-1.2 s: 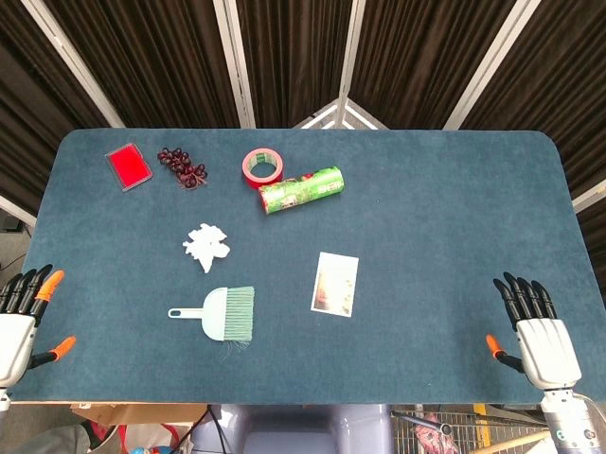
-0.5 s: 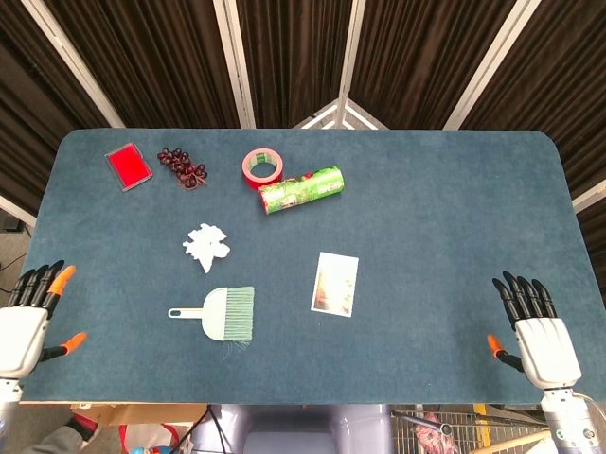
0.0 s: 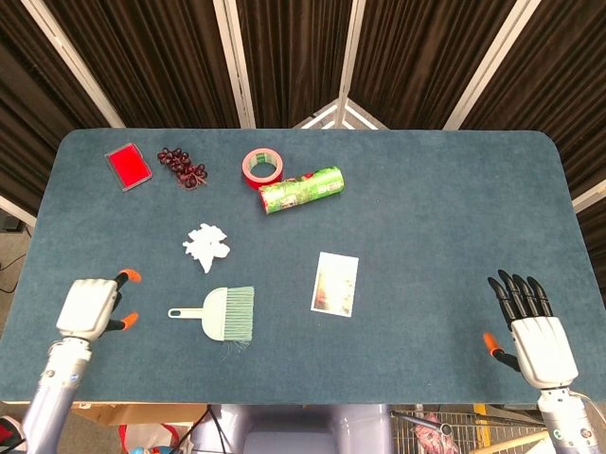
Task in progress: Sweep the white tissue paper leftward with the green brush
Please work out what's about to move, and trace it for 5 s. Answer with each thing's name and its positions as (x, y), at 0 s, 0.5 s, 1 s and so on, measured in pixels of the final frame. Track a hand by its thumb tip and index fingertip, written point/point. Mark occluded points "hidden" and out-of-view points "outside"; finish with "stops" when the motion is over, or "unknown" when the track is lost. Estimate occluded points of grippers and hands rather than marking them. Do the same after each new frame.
green hand brush: (220, 314) (220, 314) (219, 314) (217, 314) (226, 284) (231, 259) (179, 245) (95, 233) (177, 244) (164, 252) (115, 241)
long crumpled white tissue: (204, 250) (204, 250) (204, 250) (204, 250) (204, 250) (204, 250) (179, 249) (138, 249) hidden hidden (134, 232)
crumpled white tissue: (209, 236) (209, 236) (209, 236) (209, 236) (209, 236) (209, 236) (185, 238) (145, 241) (157, 227) stops
small white tissue ball: (220, 251) (220, 251) (220, 251) (220, 251) (220, 251) hidden hidden (183, 275) (182, 276) (177, 273) (178, 270)
left robot hand: (136, 316)/(139, 279) (172, 325)/(175, 304) (190, 323)/(193, 306) (187, 317)/(191, 305) (195, 286)/(199, 271) (203, 260)/(206, 246) (151, 248)/(153, 235) (64, 239)/(65, 225) (148, 246)/(151, 233) (134, 255)/(137, 241) (84, 248)/(84, 234)

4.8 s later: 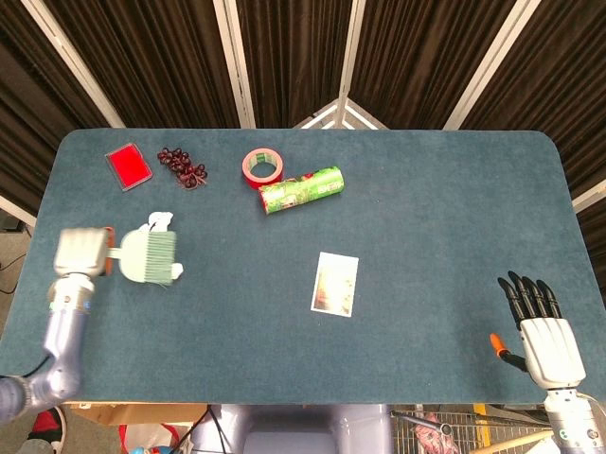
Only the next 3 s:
green hand brush: (139, 255) (80, 219) (174, 265) (164, 269) (111, 250) (152, 273) (194, 299)
long crumpled white tissue: (140, 235) (125, 228) stops
small white tissue ball: (174, 270) (184, 270) hidden hidden (151, 261) (151, 253) (151, 250)
left robot hand: (109, 259)/(111, 246) (45, 231)/(44, 216) (144, 266)/(147, 252) (134, 270)/(137, 256) (80, 256)/(80, 242) (119, 278)/(121, 263) (163, 309)/(165, 289)

